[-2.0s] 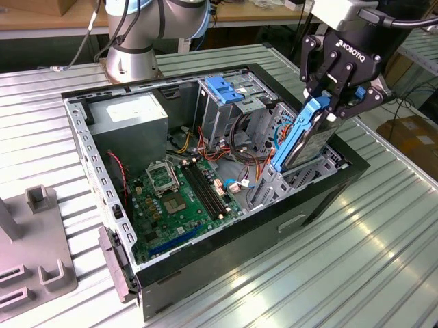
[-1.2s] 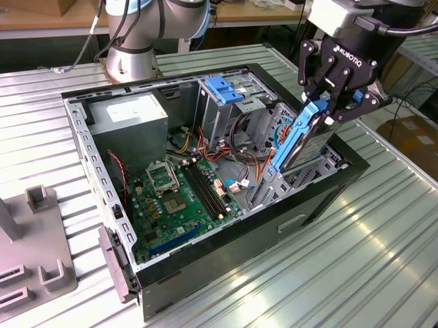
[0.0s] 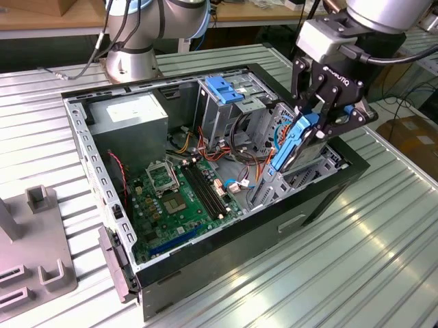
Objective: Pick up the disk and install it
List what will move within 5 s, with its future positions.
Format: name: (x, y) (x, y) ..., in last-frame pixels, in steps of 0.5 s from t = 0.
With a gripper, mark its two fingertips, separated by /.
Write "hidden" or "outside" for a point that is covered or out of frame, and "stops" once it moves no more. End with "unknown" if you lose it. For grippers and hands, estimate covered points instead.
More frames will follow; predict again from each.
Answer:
hard disk in blue caddy: (305, 146) (302, 149) (300, 153) (297, 157) (296, 158) (293, 163) (285, 175) stops
gripper: (300, 128)/(311, 140) (297, 133)/(308, 145) (294, 139)/(304, 150) (292, 142)/(302, 154) (291, 143)/(301, 155) (291, 143)/(302, 155) (290, 142)/(303, 157) (290, 142)/(303, 157) (295, 148)/(298, 152) stops

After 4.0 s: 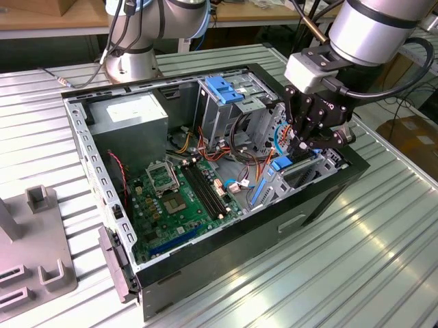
gripper: (295, 148)/(298, 152) (296, 150)/(296, 150) (296, 150)/(297, 150) (296, 150)/(297, 150) (298, 149)/(298, 149) (301, 148)/(301, 148) (307, 145)/(307, 146) (315, 142)/(315, 142) (318, 141)/(318, 141) (322, 138)/(322, 138) (324, 137)/(324, 137)

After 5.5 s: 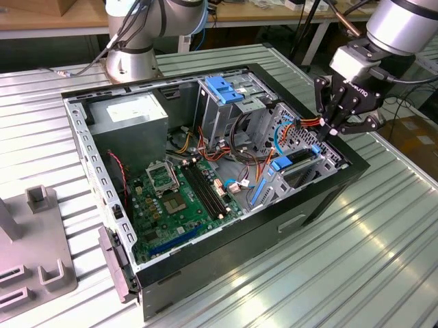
gripper: (324, 135)/(324, 136) (325, 135)/(325, 135) (325, 134)/(325, 134) (325, 131)/(325, 131) (324, 128)/(324, 128) (324, 127)/(324, 128) (325, 127)/(325, 127) (327, 125)/(327, 125) stops

